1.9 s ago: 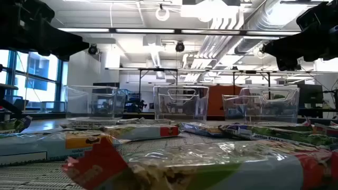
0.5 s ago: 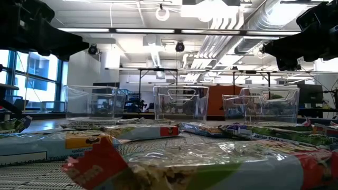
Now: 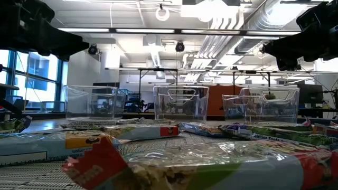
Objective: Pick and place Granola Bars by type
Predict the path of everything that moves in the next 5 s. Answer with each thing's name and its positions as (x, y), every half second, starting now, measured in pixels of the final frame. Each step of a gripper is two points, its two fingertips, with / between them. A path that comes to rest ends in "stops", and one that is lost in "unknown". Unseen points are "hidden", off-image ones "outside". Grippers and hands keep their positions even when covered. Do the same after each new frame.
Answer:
robot's left gripper: (88, 47)/(82, 42) (88, 47)/(82, 42) (88, 47)/(82, 42) (88, 47)/(82, 42) (89, 46)/(83, 39) (89, 25)/(84, 14) (97, 8)/outside (106, 5)/outside (116, 27)/(115, 19) (121, 36)/(121, 31) (120, 39)/(122, 33)
robot's right gripper: (272, 45)/(266, 50) (272, 45)/(266, 50) (272, 45)/(266, 50) (272, 45)/(266, 50) (269, 41)/(264, 44) (271, 8)/(267, 12) (262, 22)/(261, 25) (258, 28)/(258, 31) (257, 22)/(255, 26) (229, 36)/(228, 40) (192, 52)/(193, 55)

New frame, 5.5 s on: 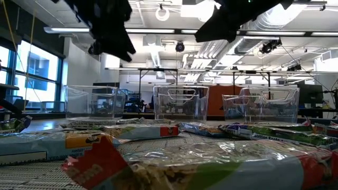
brown wrapped granola bar: (151, 121) (151, 121) (151, 121) (152, 120) (155, 121) (156, 120) (151, 102) (125, 71) (98, 58) (98, 80) (98, 103)
robot's left gripper: (131, 63)/(135, 56) (138, 95)/(144, 91) (150, 111)/(156, 108) (151, 123)/(157, 122) (153, 124)/(158, 122) (158, 122)/(160, 120) (160, 104)/(160, 104) (128, 58)/(129, 58) (97, 52)/(98, 52) (103, 85)/(104, 86) (120, 63)/(120, 63)
robot's right gripper: (196, 37)/(197, 40) (202, 40)/(204, 43) (203, 38)/(205, 41) (208, 40)/(209, 43) (218, 49)/(220, 52) (220, 45)/(222, 47) (222, 47)/(224, 49) (223, 49)/(226, 51) (224, 50)/(226, 51) (224, 50)/(226, 51) (225, 53)/(225, 56)

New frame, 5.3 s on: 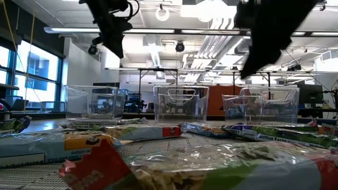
grey-green wrapped granola bar: (285, 126) (286, 126) (288, 126) (292, 123) (290, 117) (223, 77) (169, 54) (167, 57) (171, 59) (176, 62) (177, 63)
robot's left gripper: (123, 57)/(123, 57) (123, 57)/(124, 57) (123, 58)/(124, 57) (123, 57)/(124, 57) (123, 57)/(124, 57) (125, 57)/(125, 56) (128, 36)/(128, 35) (145, 41)/(145, 40) (152, 55)/(152, 55) (155, 52)/(154, 50) (162, 47)/(159, 45)
robot's right gripper: (244, 80)/(244, 82) (275, 126)/(275, 123) (279, 133)/(278, 128) (279, 131)/(279, 126) (280, 129)/(280, 128) (209, 76)/(210, 75) (156, 49)/(157, 49) (158, 45)/(159, 45) (166, 56)/(167, 56) (167, 58)/(168, 58) (168, 60)/(168, 60)

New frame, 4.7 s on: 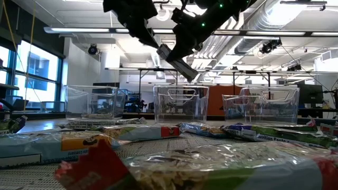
grey-green wrapped granola bar: (178, 63) (176, 62) (171, 57) (171, 59) (156, 67) (124, 75) (107, 83) (102, 93) (99, 103) (101, 113) (101, 113)
robot's left gripper: (159, 47)/(155, 44) (163, 46)/(160, 45) (163, 47)/(160, 45) (161, 46)/(161, 46) (155, 54)/(155, 54) (122, 57)/(122, 57) (99, 79)/(99, 79) (99, 91)/(99, 92) (102, 93)/(103, 95) (108, 82)/(109, 82) (125, 65)/(128, 64)
robot's right gripper: (169, 60)/(169, 60) (166, 59)/(167, 59) (162, 53)/(163, 53) (163, 54)/(164, 54) (169, 61)/(172, 61) (186, 75)/(189, 73) (185, 75)/(188, 74) (185, 75)/(187, 74) (186, 80)/(187, 81) (166, 68)/(167, 71) (156, 87)/(158, 90)

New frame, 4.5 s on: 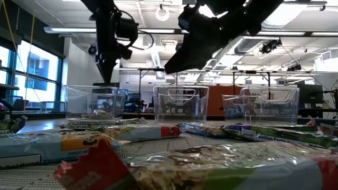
grey-green wrapped granola bar: (104, 124) (104, 124) (104, 124) (106, 122) (106, 122) (106, 123) (105, 123) (104, 124) (100, 124) (95, 124) (99, 116)
robot's left gripper: (108, 82)/(109, 82) (125, 65)/(128, 64) (127, 65)/(130, 64) (129, 64)/(132, 62) stops
robot's right gripper: (166, 68)/(167, 71) (156, 87)/(158, 90) (141, 107)/(145, 110) (135, 117)/(142, 118) (135, 116)/(142, 118) (140, 110)/(145, 110) (153, 110)/(150, 106) (144, 119)/(143, 114) (141, 120)/(139, 115) (132, 123)/(131, 119) (134, 112)/(134, 112)

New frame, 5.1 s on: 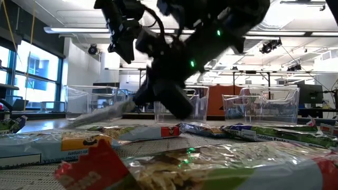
grey-green wrapped granola bar: (100, 115) (144, 119) (147, 122) (147, 122) (146, 117) (145, 112) (144, 107) (125, 46) (96, 59) (93, 81) (91, 103)
robot's left gripper: (130, 63)/(133, 60) (131, 47)/(133, 43) (126, 31)/(128, 27) (127, 32)/(129, 28) (127, 31)/(129, 28) (127, 32)/(129, 28) (127, 32)/(129, 28) (128, 31)/(130, 28) (128, 26)/(131, 24) (125, 28)/(128, 26) (125, 28)/(128, 26)
robot's right gripper: (133, 100)/(133, 100) (135, 43)/(135, 43) (136, 67)/(136, 66) (144, 99)/(142, 98) (145, 122)/(144, 120) (147, 125)/(146, 122) (140, 107)/(140, 106) (119, 42)/(120, 42) (94, 60)/(95, 59) (99, 85)/(100, 84) (100, 85)/(103, 83)

